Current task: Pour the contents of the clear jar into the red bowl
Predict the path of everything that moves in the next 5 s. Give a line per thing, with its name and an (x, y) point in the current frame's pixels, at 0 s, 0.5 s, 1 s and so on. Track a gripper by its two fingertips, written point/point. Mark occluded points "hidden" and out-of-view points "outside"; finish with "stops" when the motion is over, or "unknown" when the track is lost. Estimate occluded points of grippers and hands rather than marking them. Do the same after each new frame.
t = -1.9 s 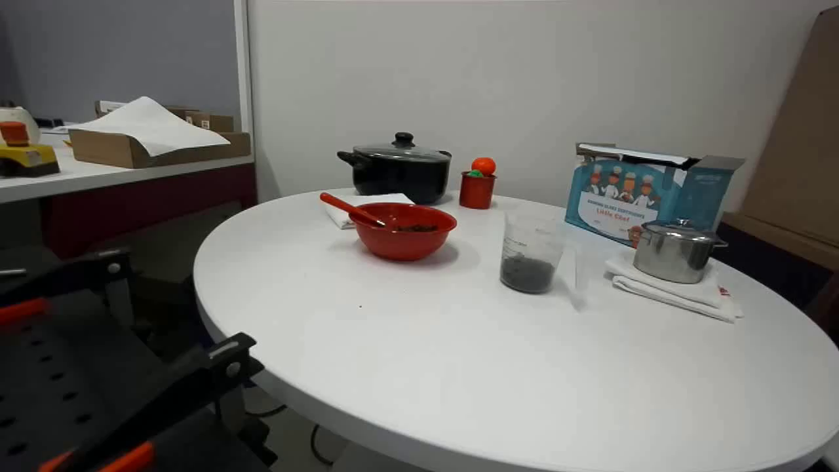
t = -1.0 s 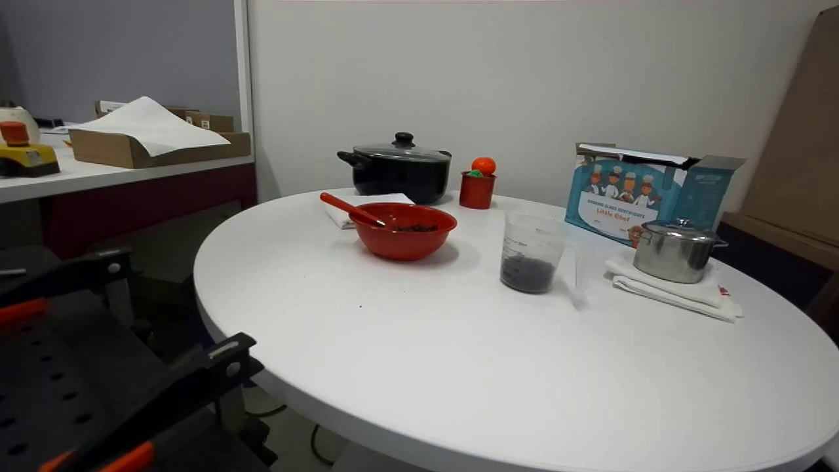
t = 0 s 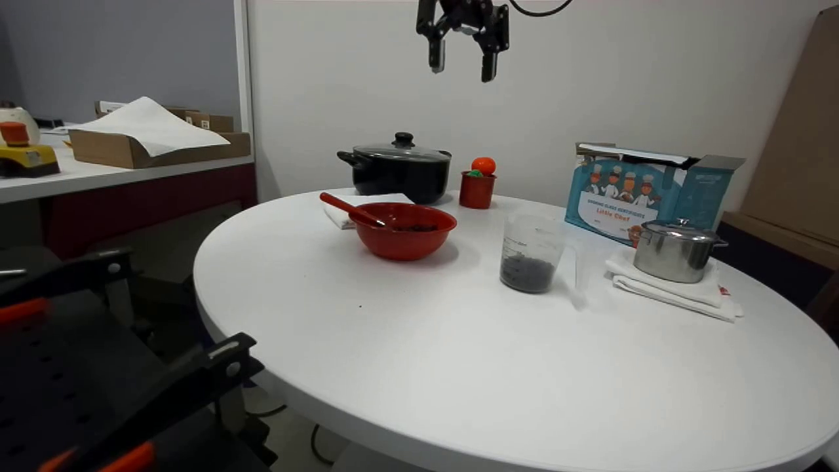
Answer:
clear plastic measuring cup: (535, 254) (535, 254) (535, 254) (535, 254) (535, 254) (535, 254) (535, 254) (535, 254) (535, 254) (533, 251) (524, 241)
gripper: (488, 81)/(443, 73) (579, 76)/(541, 67) (643, 99)/(602, 89) (650, 138)/(612, 128) (665, 166)/(636, 164) (664, 192)/(636, 197) (637, 217)/(610, 224) (619, 234)/(590, 244) (599, 244)/(577, 254) (587, 250)/(576, 254) (581, 244)/(571, 248)

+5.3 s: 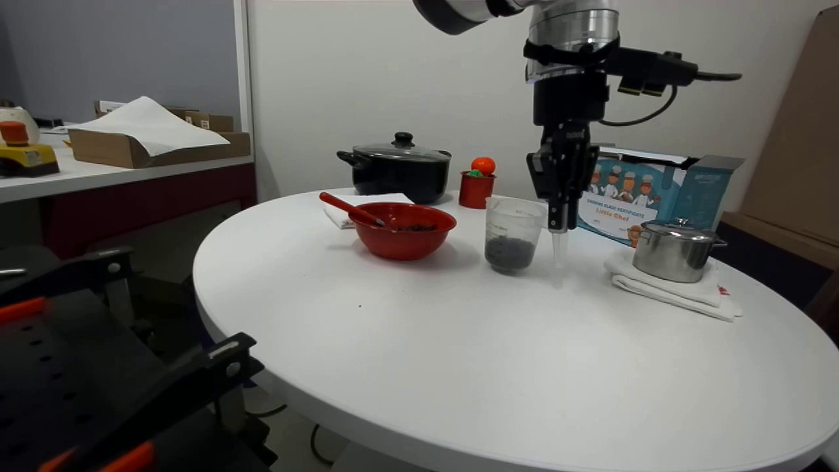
clear plastic measuring cup: (518, 235) (512, 200) (499, 148) (462, 141) (421, 142) (423, 148) (436, 168) (443, 149) (451, 118) (452, 112) (450, 88)
gripper: (567, 229)/(558, 233) (555, 182)/(548, 187) (541, 112)/(536, 119) (487, 94)/(483, 101) (443, 95)/(440, 106) (426, 98)/(426, 109) (432, 121)/(433, 131) (435, 103)/(437, 113) (435, 70)/(439, 79) (433, 61)/(438, 69) (427, 34)/(434, 41)

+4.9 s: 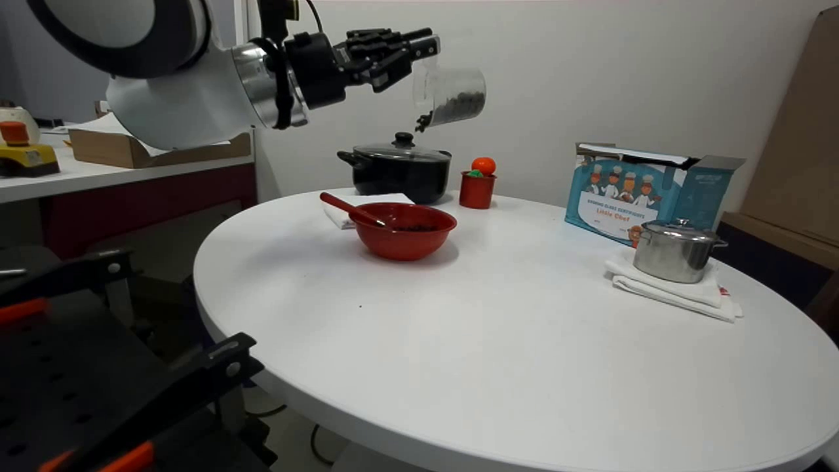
clear plastic measuring cup: (450, 92) (450, 67) (456, 54) (467, 54) (476, 63) (497, 121) (534, 168) (551, 206) (537, 212) (504, 215) (510, 209)
gripper: (428, 39)/(434, 46) (426, 13)/(434, 19) outside/(438, 3) outside/(450, 1) (449, 1)/(460, 7) (484, 66)/(490, 73) (540, 110)/(543, 116) (578, 162)/(577, 167) (584, 169)/(578, 170) (545, 191)/(532, 188) (544, 204)/(530, 202)

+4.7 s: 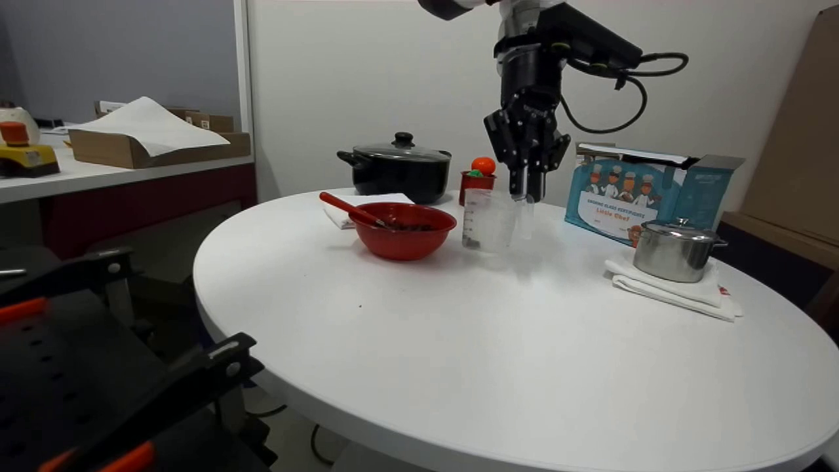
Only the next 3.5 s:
clear plastic measuring cup: (493, 220) (519, 203) (516, 211) (510, 220) stops
gripper: (536, 203)/(523, 200) (552, 201)/(538, 200) (546, 216)/(532, 216) (549, 230)/(525, 231) (573, 204)/(521, 203) (566, 140)/(505, 135) (499, 91)/(428, 89) (447, 26)/(384, 28)

